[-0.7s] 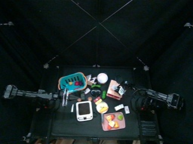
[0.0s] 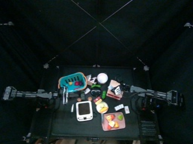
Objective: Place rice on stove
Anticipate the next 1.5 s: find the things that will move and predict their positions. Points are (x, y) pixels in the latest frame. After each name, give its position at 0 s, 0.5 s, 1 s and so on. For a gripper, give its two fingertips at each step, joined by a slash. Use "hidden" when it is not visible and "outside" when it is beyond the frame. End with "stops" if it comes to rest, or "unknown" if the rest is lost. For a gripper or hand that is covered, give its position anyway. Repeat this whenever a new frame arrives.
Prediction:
small white rice box: (111, 88) (103, 93) (95, 98) (90, 102)
robot's right gripper: (111, 91)/(114, 88) (102, 97)/(106, 94) (93, 101)/(97, 100) (87, 105)/(92, 104)

